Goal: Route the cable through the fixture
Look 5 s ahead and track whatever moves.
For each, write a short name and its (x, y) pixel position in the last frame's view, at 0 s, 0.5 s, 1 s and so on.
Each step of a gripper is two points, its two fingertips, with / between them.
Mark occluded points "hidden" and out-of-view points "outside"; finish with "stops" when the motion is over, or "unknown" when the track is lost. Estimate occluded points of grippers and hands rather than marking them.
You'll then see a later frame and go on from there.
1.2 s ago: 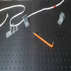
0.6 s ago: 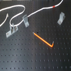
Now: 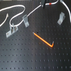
robot gripper: (61, 2)/(63, 2) (59, 5)/(60, 4) (58, 7)/(60, 6) (58, 9)/(60, 8) (59, 11)/(60, 10) (60, 13)/(61, 12) (60, 11)/(62, 11) (60, 9)/(62, 8) (59, 10)/(60, 9) (57, 12)/(58, 11) (57, 12)/(59, 11)

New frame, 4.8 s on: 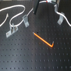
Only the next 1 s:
robot gripper: (56, 13)/(58, 12) (59, 12)/(61, 11) (58, 13)/(60, 12)

